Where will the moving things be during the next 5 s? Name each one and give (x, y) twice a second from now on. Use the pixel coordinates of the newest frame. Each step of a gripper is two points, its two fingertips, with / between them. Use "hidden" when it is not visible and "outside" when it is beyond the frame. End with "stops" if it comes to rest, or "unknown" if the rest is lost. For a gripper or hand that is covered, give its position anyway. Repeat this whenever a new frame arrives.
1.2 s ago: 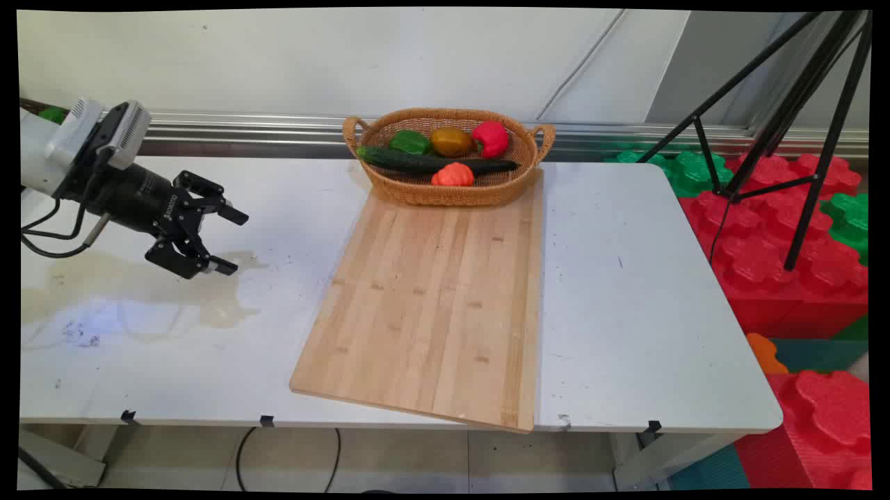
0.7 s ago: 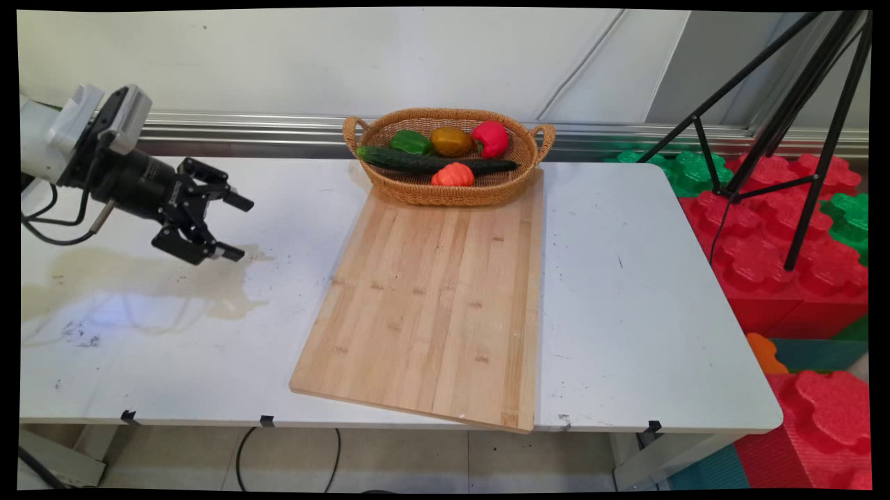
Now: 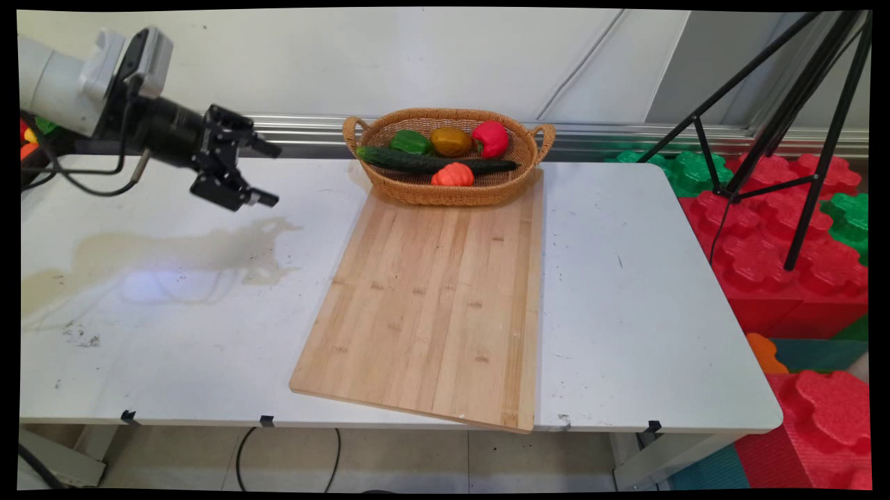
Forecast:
black two-finger gripper: (280, 151)/(275, 201) (304, 126)/(303, 175) (328, 100)/(330, 149) (350, 81)/(354, 129) (363, 90)/(367, 138) (374, 107)/(373, 152) (385, 125)/(378, 167) (392, 137)/(383, 168) (396, 146)/(388, 165) (397, 147)/(389, 163) (388, 138)/(378, 154)

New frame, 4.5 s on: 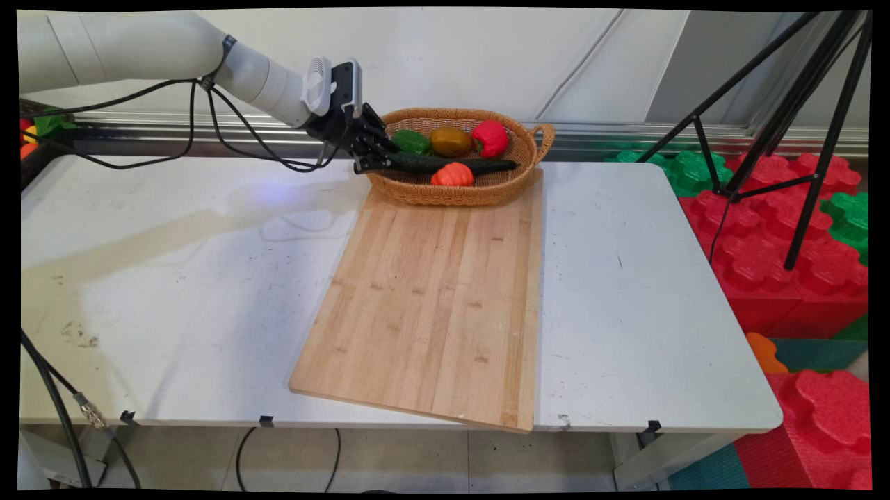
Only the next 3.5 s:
dark green cucumber: (434, 162) (431, 155) (428, 148) (422, 151) (410, 175) (404, 211) (417, 247) (428, 262)
black two-finger gripper: (398, 147)/(389, 164) (388, 139)/(378, 155) (379, 131)/(367, 145) (367, 133)/(353, 146) (348, 155)/(332, 169) (343, 189)/(325, 203) (361, 225)/(345, 239) (377, 244)/(363, 258)

